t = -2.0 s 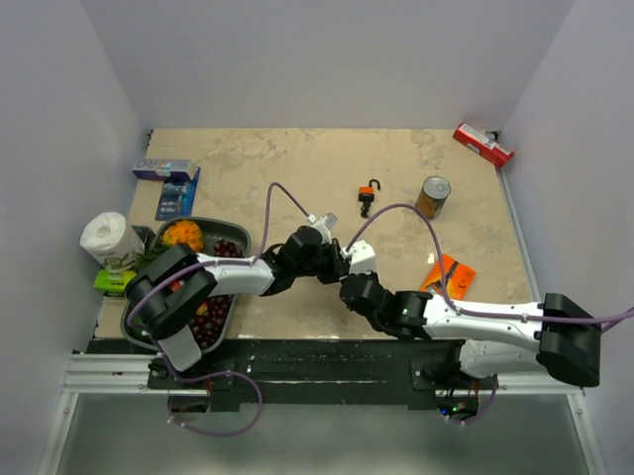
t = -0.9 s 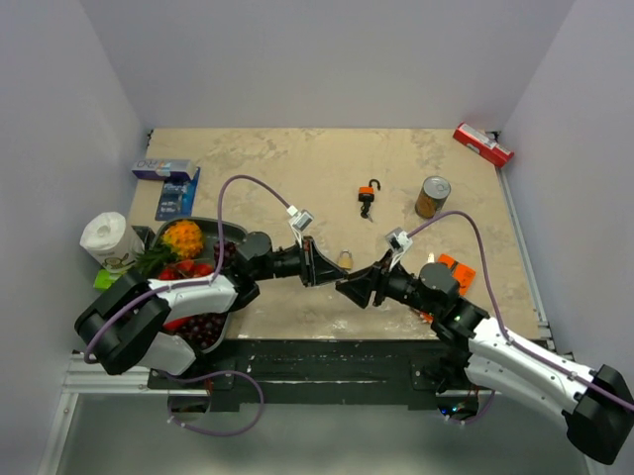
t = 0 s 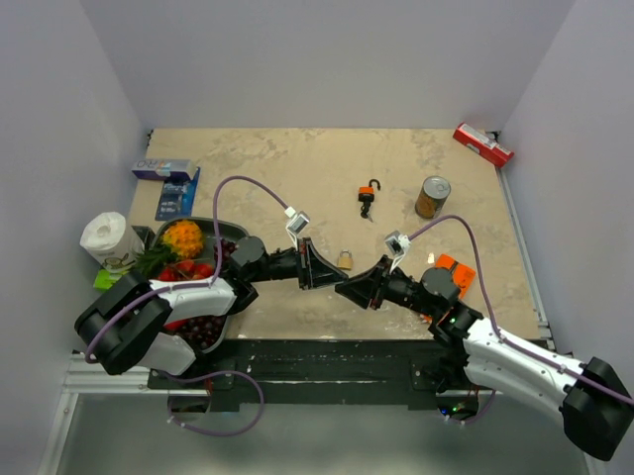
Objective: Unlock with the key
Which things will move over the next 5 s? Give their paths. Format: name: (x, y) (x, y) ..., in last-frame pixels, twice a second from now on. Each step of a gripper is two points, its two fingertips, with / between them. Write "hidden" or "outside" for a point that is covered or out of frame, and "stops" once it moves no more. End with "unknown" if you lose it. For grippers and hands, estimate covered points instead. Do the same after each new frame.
small metal key: hidden hidden hidden hidden (348, 277) (361, 269) (381, 259) (385, 260) stops
robot's left gripper: (347, 276)/(347, 276) (348, 276)/(348, 276) (348, 277)/(348, 277) (348, 273)/(351, 280) (337, 256)/(349, 270) (311, 245)/(333, 252) (325, 259)/(352, 267) (333, 260)/(359, 270) (334, 259)/(354, 267) stops
robot's right gripper: (336, 288)/(339, 284) (336, 287)/(337, 284) (335, 287)/(336, 286) (339, 288)/(339, 288) (345, 280)/(345, 280) (360, 273)/(360, 273) (380, 264)/(380, 264) (384, 265)/(384, 265) stops

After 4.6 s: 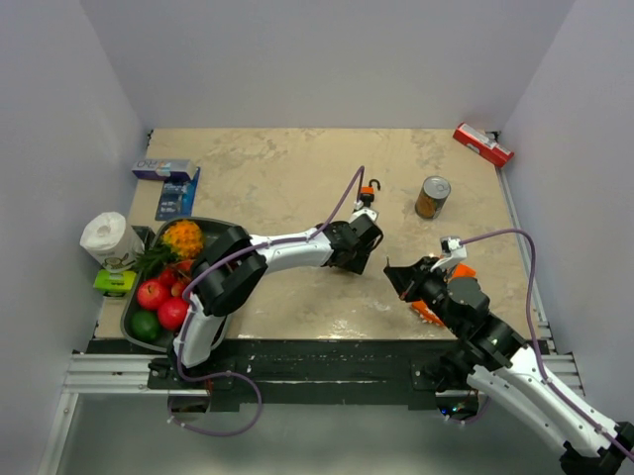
small metal key: (387, 263) (387, 263) (387, 263) (373, 277) (359, 283) (348, 290) (341, 290) (340, 287) stops
robot's left gripper: (338, 258)/(356, 266) (338, 258)/(355, 266) (341, 259)/(351, 263) (338, 260)/(349, 261) (338, 267)/(348, 265) stops
robot's right gripper: (386, 269)/(386, 269) (386, 269)/(386, 269) (386, 270)/(386, 270) (373, 281)/(373, 281) (358, 288)/(358, 288) (348, 294)/(348, 294) (341, 294)/(341, 294) (340, 291)/(340, 291) stops

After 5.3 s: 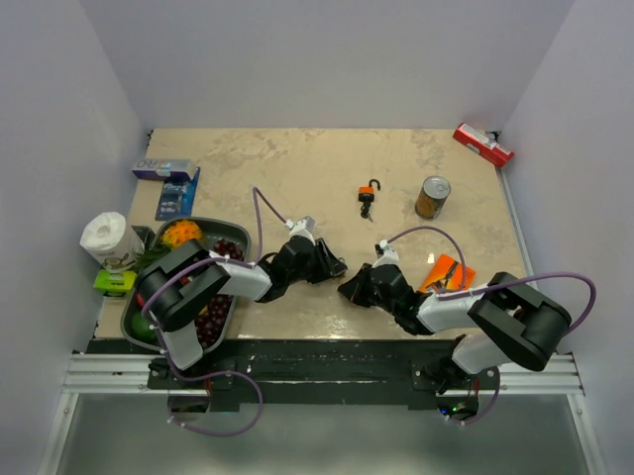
small metal key: (340, 283) (342, 281) (343, 281) (343, 281) (342, 281) (340, 279) (339, 278) (341, 278) (342, 278) (341, 280) (349, 272)
robot's right gripper: (341, 287)/(341, 287) (342, 285)/(342, 285) (344, 284)/(344, 284) (344, 284)/(344, 284) (344, 284)/(344, 284) (341, 282)/(341, 282) (341, 280)/(341, 280) (342, 279)/(342, 279) (344, 278)/(344, 278) (343, 280)/(343, 280) (351, 273)/(351, 273)

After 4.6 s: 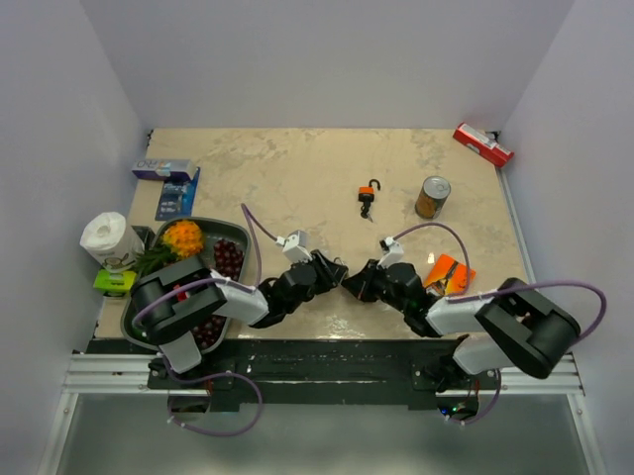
small brass padlock: (338, 268) (348, 259) (356, 247) (357, 242) (356, 241) (355, 243) (354, 244) (352, 245) (349, 243) (349, 243) (353, 237)
small metal key: (341, 280) (351, 271) (358, 258) (358, 254) hidden hidden hidden hidden hidden hidden (355, 256)
robot's left gripper: (338, 273)/(347, 271) (346, 264)/(355, 263) (342, 273)/(363, 271) (331, 257)/(355, 253) (343, 247)/(370, 244) (356, 243)/(369, 243) (359, 246)/(370, 246) (358, 247)/(368, 248) (356, 248)/(365, 249) (357, 248)/(366, 249) (357, 241)/(366, 241)
robot's right gripper: (344, 279)/(344, 279) (351, 273)/(351, 273) (358, 260)/(358, 260) (358, 255)/(358, 255) (358, 254)/(358, 254) (358, 257)/(358, 257) (358, 259)/(358, 259) (356, 260)/(356, 260) (353, 261)/(353, 261) (353, 261)/(353, 261) (356, 261)/(365, 260)

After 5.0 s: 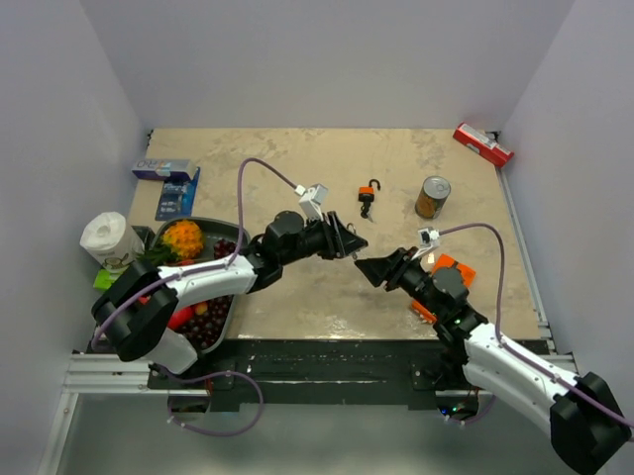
small brass padlock: (353, 237) (336, 262) (320, 288) (316, 294) (313, 297) hidden (323, 286) (323, 282) (320, 280) stops
small metal key: (355, 256) (342, 267) (329, 277) (327, 280) hidden hidden hidden hidden hidden hidden hidden
robot's left gripper: (357, 241)/(366, 241) (335, 243)/(342, 249) (332, 288)/(329, 297) (330, 294)/(325, 302) (329, 297)/(323, 305) (329, 296)/(323, 305) (332, 291)/(327, 300) (331, 289)/(328, 299) (329, 283)/(329, 292) stops
robot's right gripper: (356, 261)/(365, 260) (354, 256)/(370, 249) (342, 255)/(356, 233) (324, 293)/(328, 267) (314, 292)/(316, 279) (317, 286)/(319, 278) (326, 273)/(329, 267) (331, 263)/(331, 263) (332, 264)/(335, 261) (325, 268)/(329, 263) (325, 265)/(325, 265)

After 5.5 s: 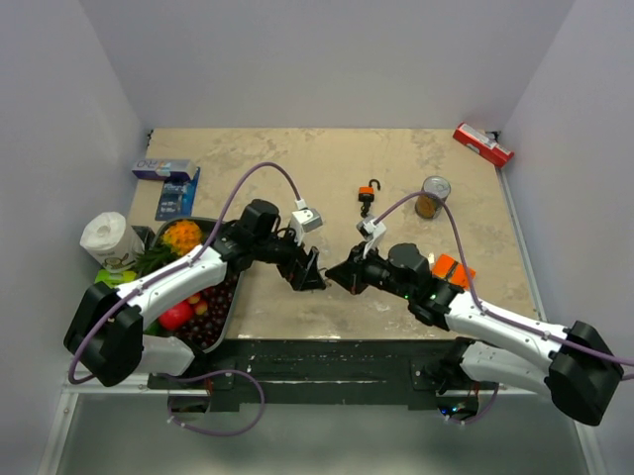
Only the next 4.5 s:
small brass padlock: (320, 282) (334, 285) (324, 274) (320, 268) (320, 268) (320, 268) hidden hidden hidden hidden
robot's left gripper: (311, 264)/(325, 285) (298, 252)/(316, 271) (296, 250)/(314, 269) (295, 251)/(314, 269) (296, 252)/(314, 269) (296, 252)/(314, 269) (296, 252)/(314, 269) (295, 252)/(314, 269) (255, 219)/(282, 228) (236, 214)/(265, 217)
robot's right gripper: (327, 272)/(327, 272) (338, 271)/(338, 271) (332, 257)/(332, 257) (322, 252)/(329, 249) (323, 258)/(338, 253) (317, 275)/(333, 271) (309, 269)/(325, 267) (304, 263)/(321, 260) (306, 268)/(323, 262) (308, 267)/(320, 263)

